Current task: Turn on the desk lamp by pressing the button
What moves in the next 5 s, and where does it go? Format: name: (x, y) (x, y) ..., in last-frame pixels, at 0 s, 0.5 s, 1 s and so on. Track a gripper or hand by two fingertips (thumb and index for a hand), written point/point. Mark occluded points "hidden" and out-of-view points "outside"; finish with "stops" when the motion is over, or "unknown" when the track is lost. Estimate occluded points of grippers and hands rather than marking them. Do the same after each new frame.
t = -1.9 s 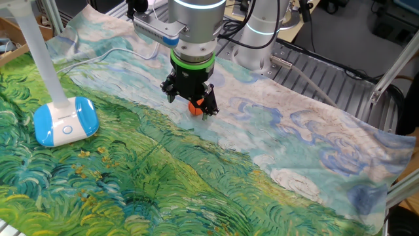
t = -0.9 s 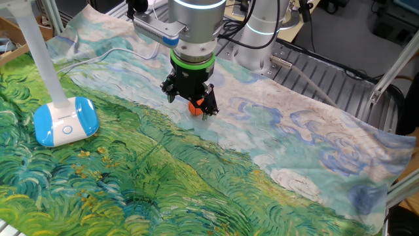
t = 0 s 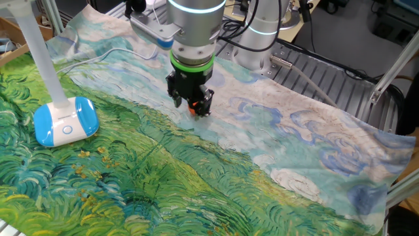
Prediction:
black two-finger gripper: (177, 106)/(198, 118) (184, 107)/(196, 117) (182, 108)/(188, 118) (175, 109)/(183, 119) (155, 108)/(164, 118) (140, 105)/(151, 115) (123, 98)/(134, 106) (115, 96)/(127, 105) (107, 97)/(119, 106) (105, 97)/(118, 106) (104, 98)/(116, 106)

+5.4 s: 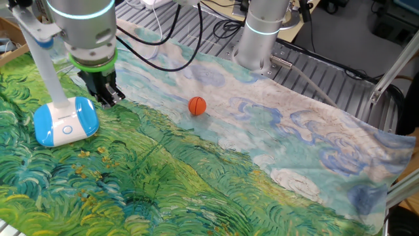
black two-finger gripper: (102, 98)/(115, 107) (103, 99)/(113, 106) (104, 99)/(114, 106) (105, 99)/(115, 106) (103, 100)/(113, 107) (95, 107)/(104, 114) (84, 109)/(92, 116) (69, 115)/(76, 121) (64, 121)/(69, 126) (61, 126)/(66, 130) (61, 130)/(65, 133)

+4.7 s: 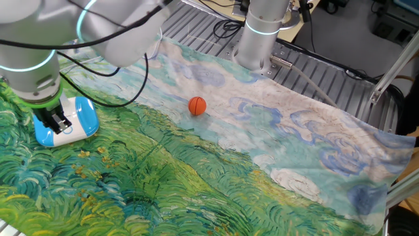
black two-finger gripper: (60, 128)/(65, 132) (61, 131)/(65, 134) (64, 133)/(67, 135) (66, 130)/(69, 133) (69, 130)/(71, 132) stops

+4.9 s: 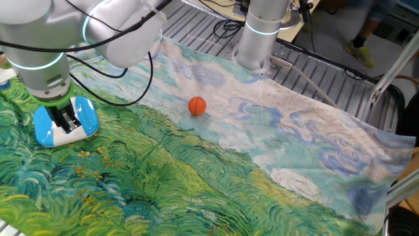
human hand: outside outside outside outside outside (373, 7)/(363, 10) (372, 19)/(363, 25) (370, 27)/(362, 34) stops

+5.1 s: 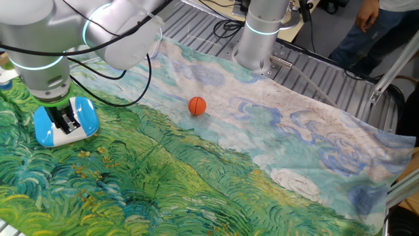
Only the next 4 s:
black two-finger gripper: (70, 129)/(73, 132) (70, 128)/(73, 131) (73, 128)/(76, 131) (76, 127)/(79, 130) (80, 127)/(83, 130) (80, 126)/(83, 128) (84, 122)/(86, 125) stops
human hand: (371, 26)/(364, 32) (371, 25)/(364, 31) (376, 23)/(369, 29) (383, 21)/(376, 27) (391, 16)/(383, 22) outside outside outside outside

